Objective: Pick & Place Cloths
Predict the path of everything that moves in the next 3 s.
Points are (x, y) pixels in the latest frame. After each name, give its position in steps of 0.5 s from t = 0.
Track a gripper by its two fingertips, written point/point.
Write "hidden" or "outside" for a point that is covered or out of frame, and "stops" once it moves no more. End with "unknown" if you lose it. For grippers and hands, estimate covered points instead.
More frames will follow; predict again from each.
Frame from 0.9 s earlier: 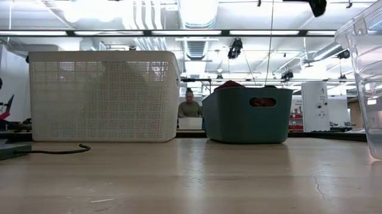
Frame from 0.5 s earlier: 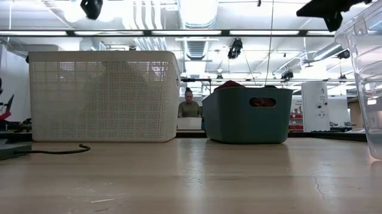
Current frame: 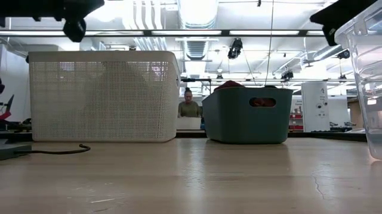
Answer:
left gripper: (104, 4)/(103, 2) (93, 12)/(92, 9) (94, 18)/(93, 15) (95, 23)/(95, 20) (96, 27)/(95, 24) stops
right gripper: (310, 20)/(311, 17) (311, 32)/(312, 29) (307, 44)/(307, 42) (303, 57)/(303, 54) (300, 64)/(301, 62) stops

